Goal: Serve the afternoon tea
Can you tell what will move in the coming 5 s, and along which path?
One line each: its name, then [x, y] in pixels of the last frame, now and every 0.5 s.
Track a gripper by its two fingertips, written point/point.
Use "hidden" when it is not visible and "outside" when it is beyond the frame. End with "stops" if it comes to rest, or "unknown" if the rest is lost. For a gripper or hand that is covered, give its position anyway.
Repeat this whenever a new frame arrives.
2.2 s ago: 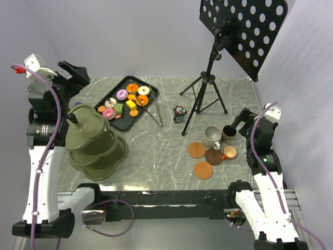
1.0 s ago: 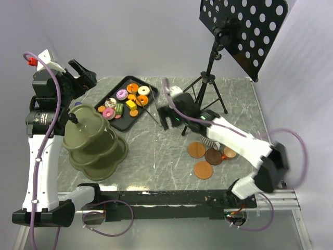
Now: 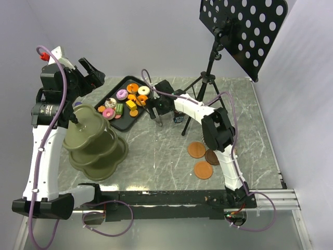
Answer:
metal tongs: [150, 107] [150, 107] [150, 106] [150, 102] [150, 98] [147, 101] [144, 106] [144, 107] [144, 108] [144, 110] [146, 108]
robot's left gripper: [86, 84]/[103, 74] [86, 85]/[104, 76] [88, 87]/[106, 78] [85, 89]/[104, 81] [83, 89]/[103, 82] [84, 90]/[104, 83] [84, 91]/[104, 85] [84, 91]/[104, 85] [84, 91]/[104, 85] [84, 91]/[104, 85] [84, 89]/[104, 82]
robot's right gripper: [151, 118]/[164, 113] [149, 119]/[160, 114] [152, 117]/[160, 113] [154, 112]/[161, 108] [153, 105]/[159, 102] [140, 117]/[144, 112] [148, 118]/[152, 114] [149, 119]/[154, 114] [148, 121]/[153, 116] [149, 121]/[153, 117] [152, 120]/[155, 117]

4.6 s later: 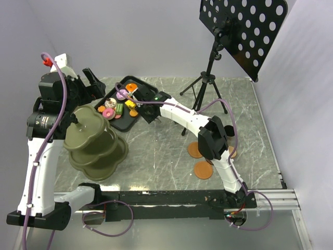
metal tongs: [144, 110] [147, 107] [139, 114] [134, 125] [131, 128] [129, 128] [130, 126] [131, 122] [133, 118] [135, 114] [135, 114]
yellow cake slice: [131, 105] [131, 100] [116, 107] [108, 121] [104, 125] [103, 127] stops
robot's left gripper: [84, 91]/[104, 85] [84, 89]/[104, 82] [84, 89]/[103, 80] [84, 88]/[104, 80] [85, 89]/[104, 81] [85, 90]/[104, 82] [84, 90]/[103, 82] [80, 89]/[100, 80] [80, 87]/[100, 78] [79, 87]/[99, 79] [78, 88]/[98, 80]
robot's right gripper: [149, 120]/[153, 117] [152, 119]/[156, 116] [149, 122]/[152, 118] [142, 135]/[144, 130] [140, 136]/[142, 131] [136, 136]/[139, 130] [137, 134]/[140, 127] [145, 125]/[148, 119] [149, 123]/[153, 118] [143, 127]/[147, 123] [143, 124]/[146, 120]

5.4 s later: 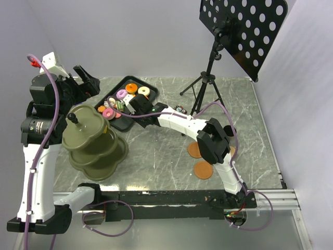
metal tongs: [135, 113] [134, 114] [135, 113] [135, 114] [136, 115] [141, 115] [147, 119] [143, 128] [141, 135] [138, 135] [134, 136]
green striped cake: [120, 106] [120, 106] [120, 105] [120, 105] [121, 106] [124, 107] [125, 111] [119, 121] [117, 130] [112, 131] [108, 133]
robot's right gripper: [143, 122]/[146, 117] [141, 122]/[145, 117] [142, 122]/[145, 118] [143, 124]/[145, 121] [144, 121]/[146, 119] [147, 114]/[149, 112] [157, 124]/[159, 122] [159, 138]/[160, 135] [156, 142]/[158, 139] [153, 141]/[154, 137] [147, 141]/[148, 137]

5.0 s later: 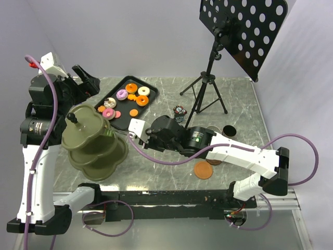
metal tongs: [134, 136] [130, 138] [127, 138] [128, 137] [139, 126] [156, 107] [155, 105] [153, 104] stops
green striped cake: [108, 133] [105, 136] [103, 139] [102, 142] stops
robot's right gripper: [147, 141]/[148, 138] [143, 144]/[144, 140] [142, 146]/[145, 138] [143, 146]/[146, 135] [151, 143]/[154, 133] [163, 118]/[170, 112] [157, 112]/[163, 107] [156, 116]/[163, 111] [157, 115]/[163, 110] [157, 115]/[162, 110] [156, 111]/[160, 107]

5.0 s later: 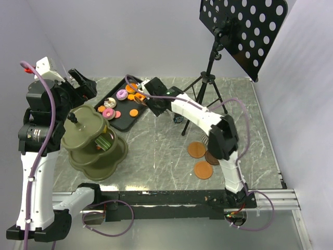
metal tongs: [151, 104] [148, 127] [141, 146] [129, 156] [120, 161] [116, 162] [119, 161] [135, 155] [145, 132] [137, 115] [130, 115]
orange glazed donut: [140, 98] [131, 123] [120, 144] [109, 155] [101, 160] [98, 162] stops
robot's left gripper: [74, 92]/[94, 82] [76, 91]/[95, 82] [79, 89]/[98, 80] [78, 89]/[98, 81] [81, 91]/[102, 85] [80, 91]/[101, 85] [80, 91]/[101, 85] [80, 91]/[101, 84] [76, 91]/[97, 84] [69, 90]/[91, 82] [68, 90]/[90, 82]
robot's right gripper: [156, 112]/[161, 108] [156, 129]/[160, 124] [152, 148]/[154, 142] [142, 161]/[143, 154] [130, 163]/[131, 157] [127, 164]/[129, 155] [131, 163]/[132, 154] [145, 158]/[147, 150] [161, 135]/[165, 129] [146, 123]/[149, 117] [139, 125]/[143, 118]

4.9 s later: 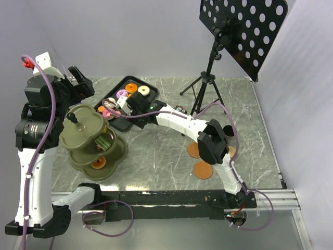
metal tongs: [130, 115] [128, 116] [127, 117] [127, 116] [137, 111] [143, 132] [133, 141] [122, 139] [117, 140] [118, 140] [123, 139]
pink glazed donut: [109, 114] [109, 114] [108, 112] [110, 109] [115, 104] [120, 125] [111, 136] hidden hidden hidden hidden
robot's left gripper: [68, 90]/[90, 81] [68, 90]/[90, 82] [68, 91]/[90, 83] [68, 92]/[90, 84] [67, 91]/[89, 83] [71, 91]/[91, 82] [75, 91]/[95, 83] [73, 94]/[93, 85] [73, 96]/[93, 88] stops
robot's right gripper: [139, 123]/[143, 117] [140, 125]/[143, 118] [136, 125]/[139, 118] [137, 121]/[139, 116] [144, 121]/[146, 115] [153, 135]/[156, 130] [144, 147]/[146, 141] [131, 146]/[133, 140] [127, 148]/[128, 142] [125, 147]/[127, 138] [131, 147]/[133, 138]

